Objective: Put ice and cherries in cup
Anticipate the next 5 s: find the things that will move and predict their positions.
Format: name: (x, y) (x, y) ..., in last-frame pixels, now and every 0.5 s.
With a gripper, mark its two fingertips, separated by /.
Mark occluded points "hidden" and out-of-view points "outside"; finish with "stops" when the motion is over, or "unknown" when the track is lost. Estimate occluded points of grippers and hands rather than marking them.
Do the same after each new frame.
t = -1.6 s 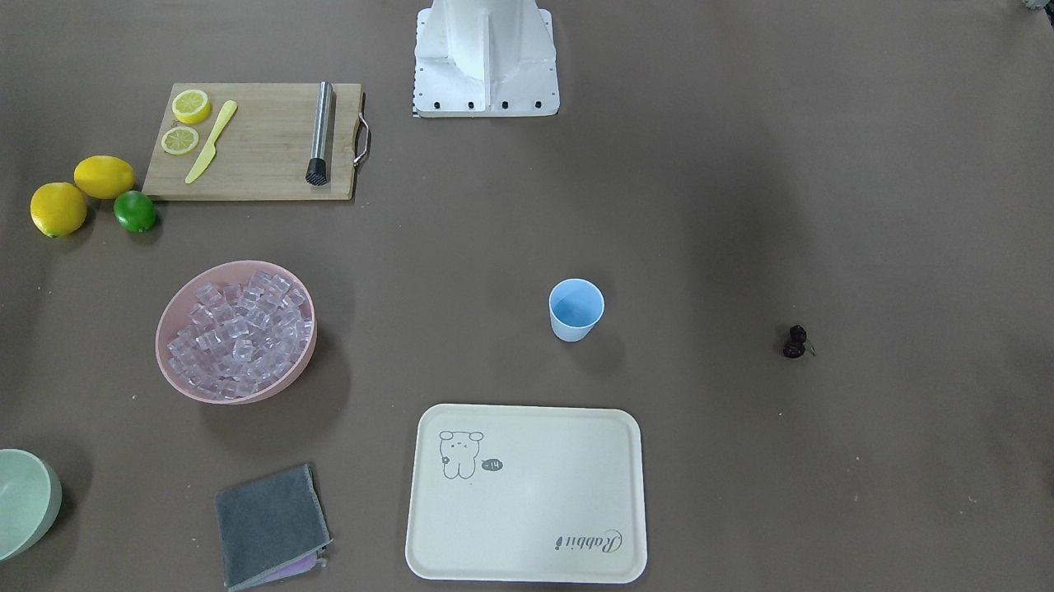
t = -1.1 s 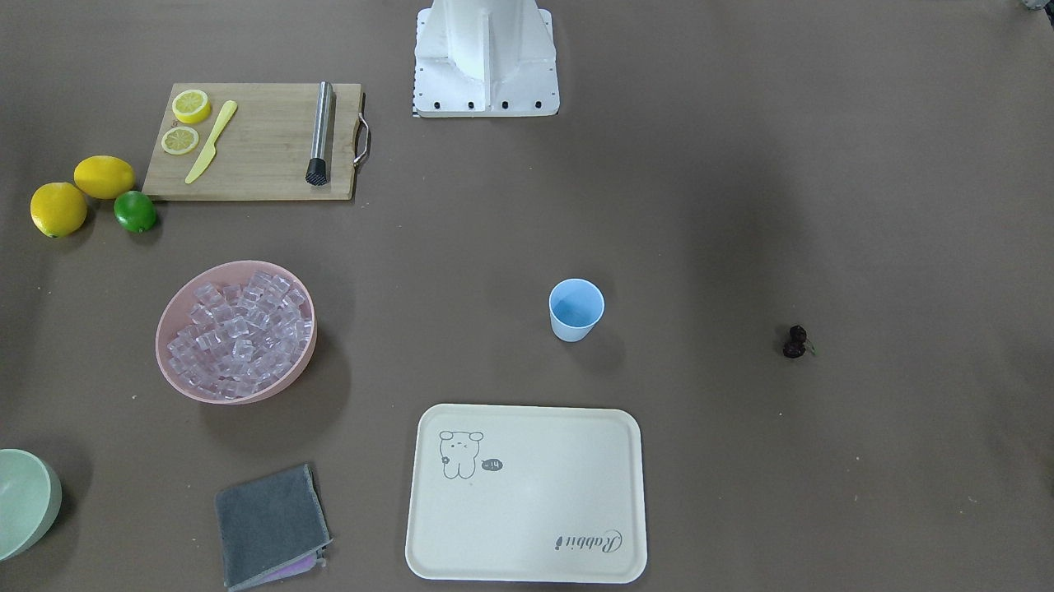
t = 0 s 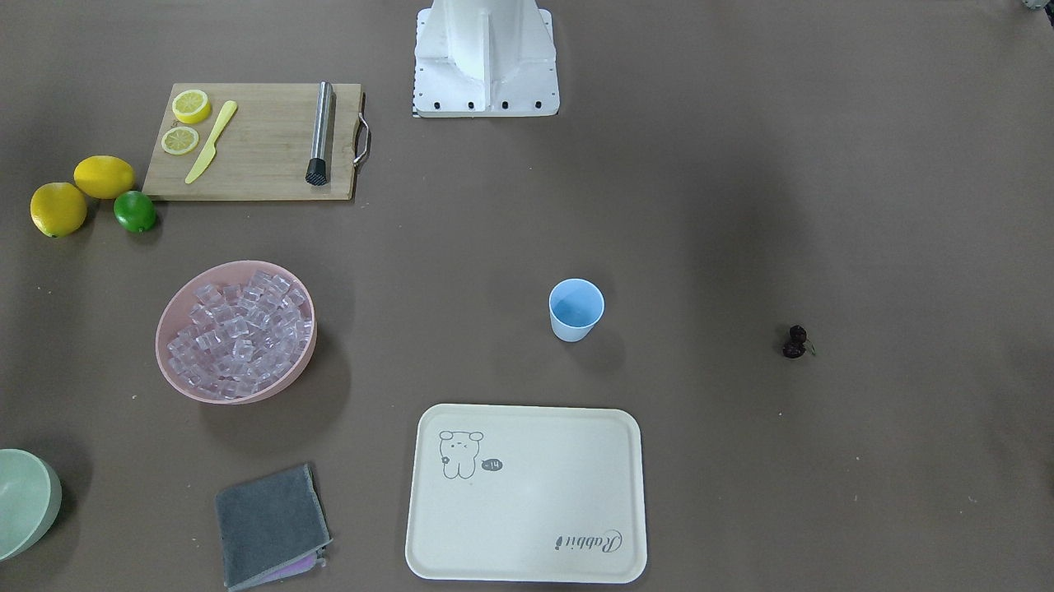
clear ice cube: (239, 329) (239, 329) (239, 329) (239, 329) (239, 329) (239, 329) (238, 329) (237, 330) (239, 329) (244, 327) (327, 315)
robot's right gripper: outside (56, 287)/outside (244, 299)/(174, 328) (284, 304)/(218, 329) (279, 318)/(213, 341) (271, 320)/(208, 341) (268, 321)/(214, 340) (259, 324)/(221, 337) (259, 324)/(228, 335) (256, 325)/(233, 333) (261, 319)/(238, 328)

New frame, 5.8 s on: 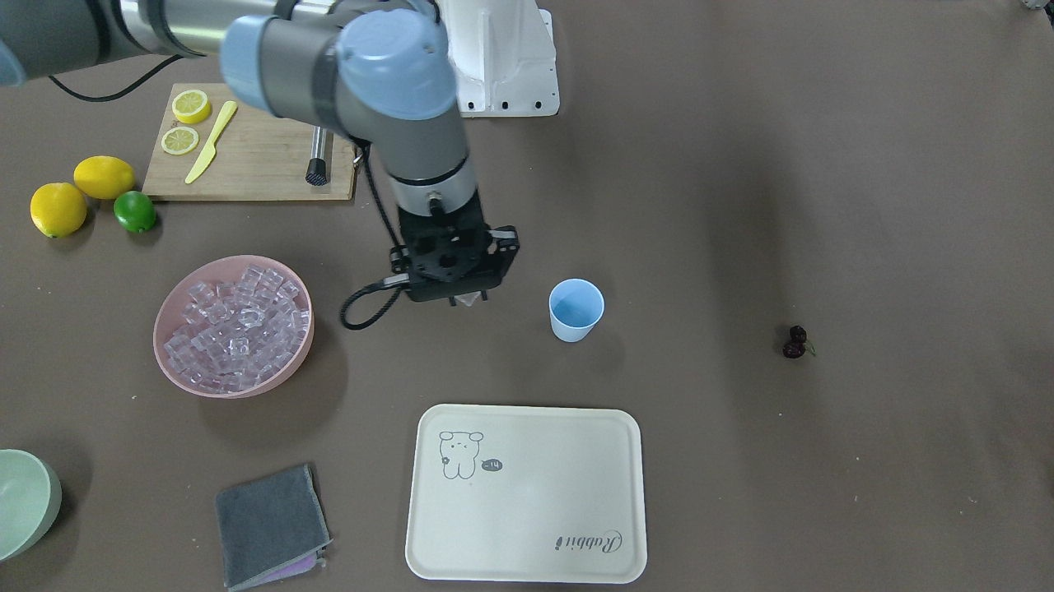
clear ice cube: (468, 296) (542, 293) (587, 298) (576, 311) stops
robot's right gripper: (485, 296)/(459, 301) (588, 292)/(565, 296) (599, 302)/(577, 307) (601, 304)/(574, 309) (587, 292)/(521, 306) (388, 294)/(319, 316) (296, 308)/(232, 330) (278, 315)/(216, 334) (290, 313)/(230, 332) (284, 316)/(237, 331) (272, 322)/(254, 328)

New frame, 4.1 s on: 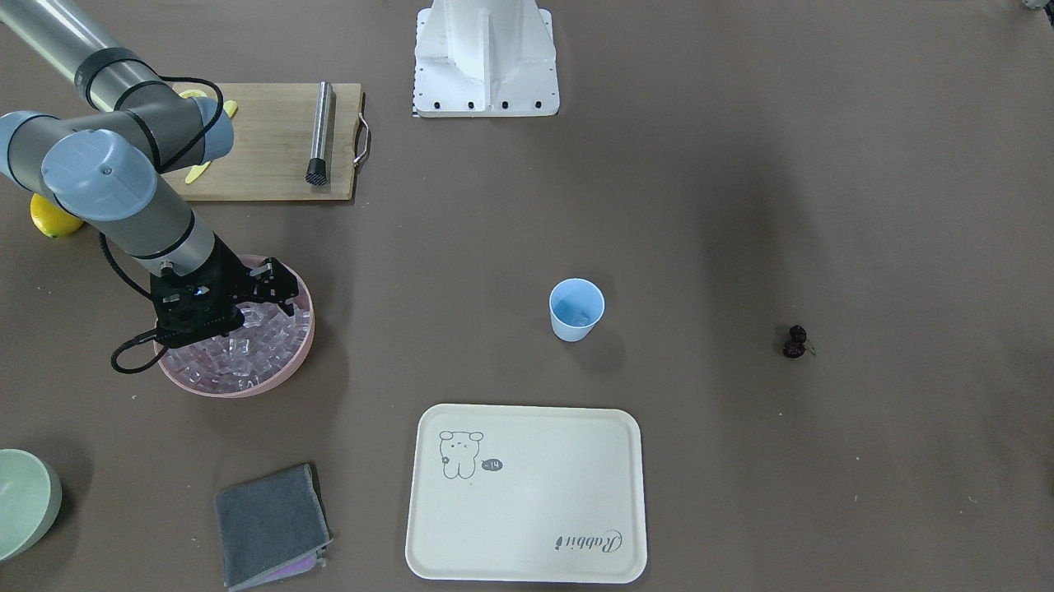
clear ice cube: (259, 317) (261, 316) (263, 314) (267, 312) (445, 293) (558, 286) (567, 299) (575, 311) stops
robot's right gripper: (290, 313)/(231, 332) (282, 317)/(240, 331) (271, 323)/(255, 328) (280, 315)/(265, 321) (437, 292)/(420, 296) (592, 291)/(577, 293) (598, 302)/(583, 304) (598, 308)/(561, 315) (541, 321)/(469, 331) (336, 348)/(263, 356) (263, 347)/(196, 357)

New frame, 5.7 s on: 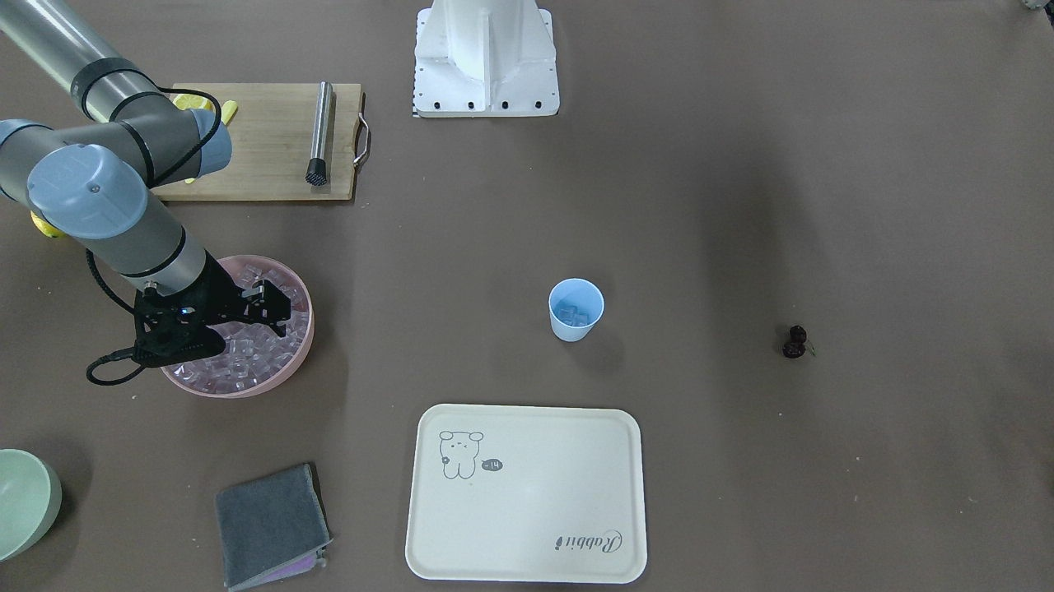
clear ice cube: (259, 335) (259, 335) (258, 335) (256, 335) (310, 314) (384, 284) (494, 287) (585, 296) (577, 304) (570, 311) (567, 311)
robot's right gripper: (281, 333)/(218, 346) (288, 335)/(229, 347) (279, 339)/(247, 345) (275, 338)/(253, 343) (273, 326)/(254, 330) (368, 286)/(347, 290) (570, 286)/(550, 287) (589, 298)/(571, 300) (583, 302)/(564, 304) (595, 299)/(557, 303) (531, 304)/(462, 315)

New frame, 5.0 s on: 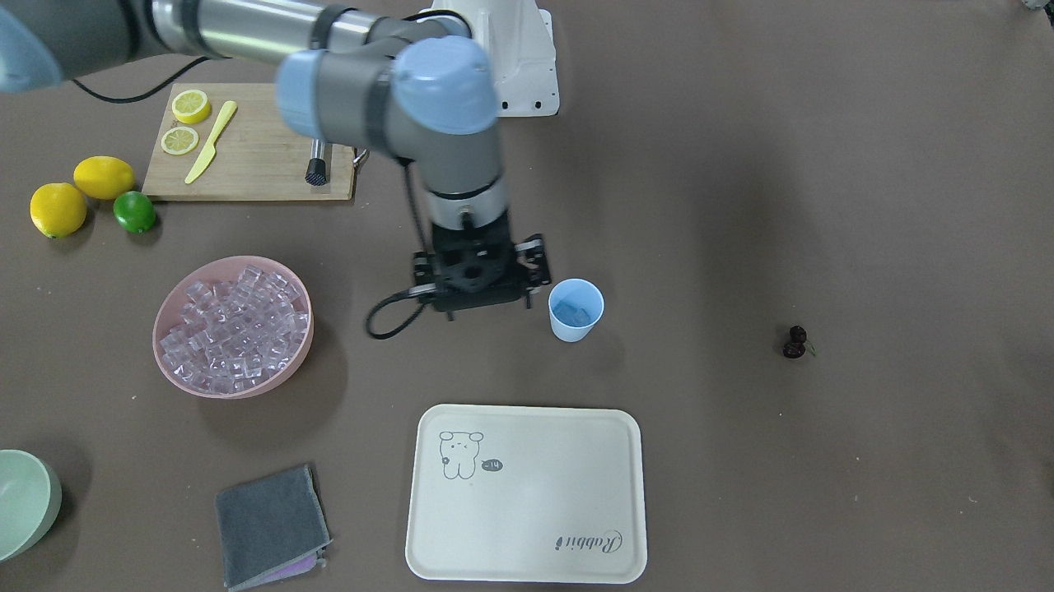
dark cherries: (795, 342) (795, 342) (795, 342) (795, 342) (795, 342) (795, 342) (794, 343) (778, 346) (758, 349) (671, 336) (596, 319)
robot's left gripper: outside (1000, 306)/(933, 289) (868, 308)/(808, 292) (850, 342)/(792, 330) (837, 344)/(782, 334) (822, 347)/(771, 339) (810, 349)/(777, 344) (799, 349)/(785, 347) (789, 353)/(781, 351) (689, 343)/(681, 342) (582, 316)/(574, 315)
robot's right gripper: (517, 306)/(447, 317) (163, 305)/(81, 331) outside outside outside outside outside stops

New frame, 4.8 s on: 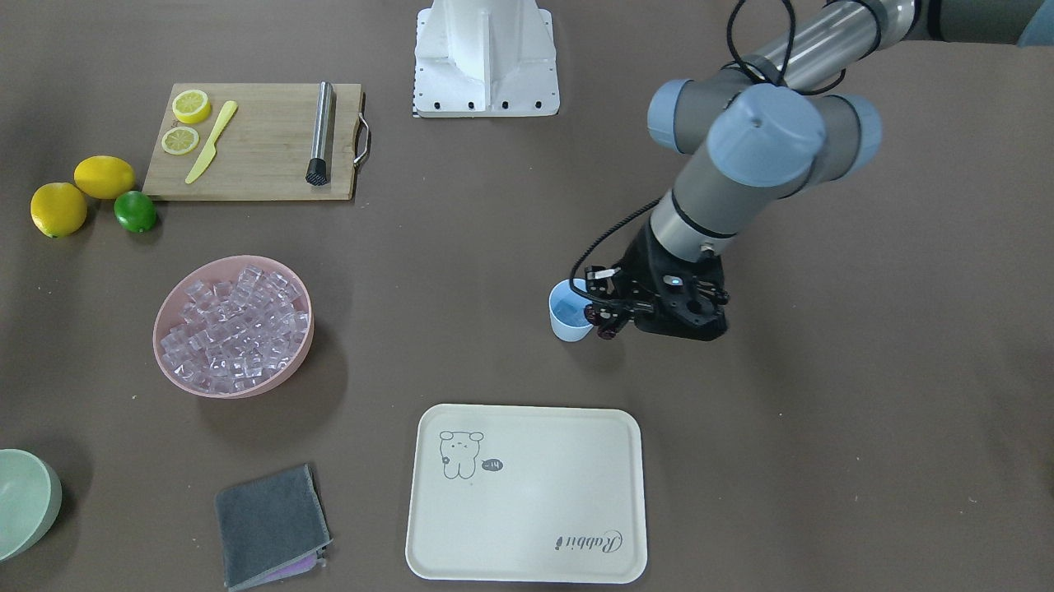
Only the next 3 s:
dark cherries: (603, 324) (590, 315) (579, 310) (574, 312) stops
robot's left gripper: (617, 327)/(609, 326) (576, 310)/(568, 309) (592, 307)/(577, 305) (671, 303)/(610, 295) (906, 294)/(844, 287) outside outside

